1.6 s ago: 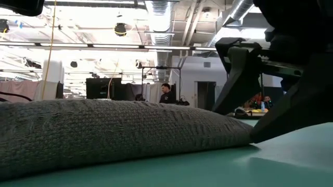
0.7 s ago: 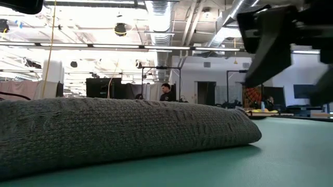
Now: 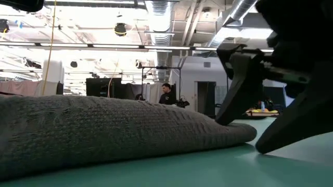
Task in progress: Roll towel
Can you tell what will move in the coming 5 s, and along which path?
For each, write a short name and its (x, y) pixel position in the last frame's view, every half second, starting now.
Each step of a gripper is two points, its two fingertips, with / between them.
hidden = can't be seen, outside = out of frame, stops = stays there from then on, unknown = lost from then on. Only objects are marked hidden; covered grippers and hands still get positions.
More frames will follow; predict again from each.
grey woven towel: (110, 131) (111, 128) (111, 124) (119, 129) (135, 145) (135, 141) (133, 125) (135, 127) (135, 127) (135, 127) (131, 128)
left gripper: outside outside outside (123, 68)/(110, 73) (132, 125)/(120, 127) (124, 125)/(112, 126) (104, 120)/(91, 120) stops
right gripper: (219, 122)/(259, 149) (235, 127)/(265, 146) (251, 131)/(270, 143) (267, 134)/(282, 140) (285, 132)/(303, 138) (286, 126)/(305, 127) (288, 102)/(309, 95) (312, 73)/(332, 87) (286, 86)/(329, 110) (259, 97)/(318, 128) (264, 109)/(318, 141)

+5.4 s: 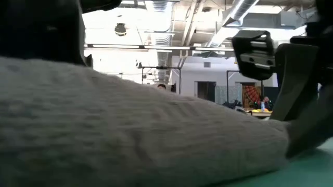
grey woven towel: (120, 132) (130, 112) (140, 119) (156, 131) (171, 143) (177, 151) (173, 151) (172, 151) (163, 144) (149, 133) (145, 127)
left gripper: (109, 124)/(98, 124) (171, 25)/(156, 39) (164, 47)/(148, 57) (172, 88)/(156, 94) (179, 130)/(164, 131) (177, 155)/(163, 153) (160, 157)/(149, 154) (152, 158)/(142, 155) (160, 140)/(150, 139) (175, 110)/(163, 114) (183, 90)/(171, 97)
right gripper: (271, 127)/(288, 155) (294, 125)/(311, 130) (237, 119)/(249, 124) (260, 92)/(276, 90) (283, 64)/(303, 56) (305, 41)/(326, 34) (303, 37)/(323, 37) (281, 84)/(326, 88) (271, 118)/(321, 126) (271, 126)/(302, 136) (279, 132)/(295, 142)

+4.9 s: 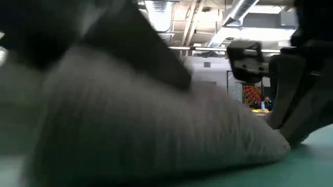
grey woven towel: (138, 124) (174, 143) (135, 122) (135, 118) (135, 114) (121, 112) (108, 112) (113, 121) (114, 126) (117, 125) (117, 125)
left gripper: (187, 86)/(174, 94) (168, 108)/(157, 113) (170, 77)/(156, 83) (152, 55)/(139, 63) (135, 33)/(122, 43) (62, 19)/(49, 18) (101, 50)/(104, 36) (99, 94)/(95, 89) (76, 111)/(69, 110) (65, 125)/(58, 123) (63, 128)/(56, 126)
right gripper: (271, 132)/(286, 144) (312, 130)/(329, 134) (302, 106)/(320, 109) (277, 113)/(293, 116) (253, 120)/(265, 123) (211, 122)/(220, 128) (179, 121)/(184, 127) (174, 120)/(179, 125) (174, 88)/(181, 85) (196, 64)/(215, 62) (192, 75)/(212, 79)

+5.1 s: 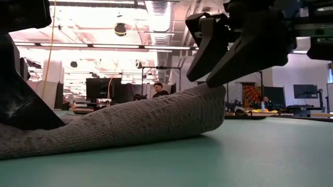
grey woven towel: (117, 125) (117, 125) (117, 125) (123, 126) (126, 129) (114, 123) (104, 108) (112, 121) stops
left gripper: (63, 128)/(56, 126) (63, 128)/(56, 126) (63, 128)/(56, 126) (51, 125)/(43, 125) (39, 122)/(31, 122) (43, 94)/(34, 97) (54, 57)/(44, 62) (37, 91)/(29, 92) (32, 73)/(26, 70) (67, 58)/(60, 54) (92, 87)/(86, 87)
right gripper: (190, 79)/(209, 85) (190, 87)/(213, 98) (190, 96)/(216, 111) (211, 94)/(228, 106) (226, 100)/(235, 109) (216, 115)/(220, 122) (208, 119)/(213, 125) (208, 121)/(213, 127) stops

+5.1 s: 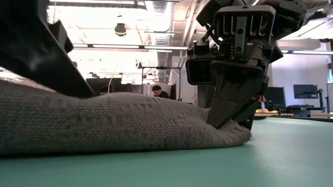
grey woven towel: (110, 123) (112, 126) (113, 126) (114, 126) (106, 127) (105, 123) (117, 122) (129, 122) (137, 120) (142, 118) (138, 115)
left gripper: (94, 100)/(87, 101) (86, 111)/(80, 111) (80, 116)/(74, 115) (74, 120)/(68, 119) (71, 116)/(65, 116) (59, 108)/(53, 108) (60, 105)/(58, 105) (60, 102)/(63, 102) (50, 96)/(52, 96) (36, 87)/(31, 89) (60, 70)/(58, 78)
right gripper: (210, 122)/(215, 128) (206, 108)/(215, 113) (205, 87)/(220, 92) (203, 72)/(223, 76) (193, 115)/(210, 138) (204, 125)/(207, 139) (227, 126)/(233, 138) (249, 127)/(259, 137) (263, 123)/(275, 132) (274, 118)/(286, 125) (265, 114)/(275, 119)

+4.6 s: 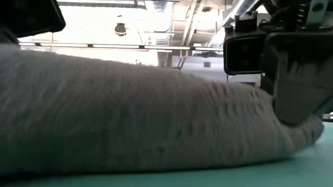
grey woven towel: (143, 117) (137, 115) (131, 112) (127, 111) (123, 112) (116, 113) (115, 119) (119, 125) (124, 124) (128, 123) (130, 124)
left gripper: (34, 86)/(29, 88) (64, 68)/(62, 77) (94, 50)/(95, 65) (114, 49)/(114, 63) (115, 63)/(114, 71) (113, 66)/(115, 74) (109, 89)/(107, 91) (106, 114)/(104, 112) (110, 116)/(110, 113) (114, 118)/(116, 114) (116, 118)/(119, 114)
right gripper: (276, 117)/(288, 124) (264, 114)/(274, 119) (252, 111)/(259, 114) (244, 109)/(250, 112) (237, 111)/(242, 114) (226, 112)/(231, 116) (226, 115)/(226, 114) (232, 111)/(231, 104) (233, 94)/(252, 92) (235, 76)/(273, 80) (222, 104)/(268, 141)

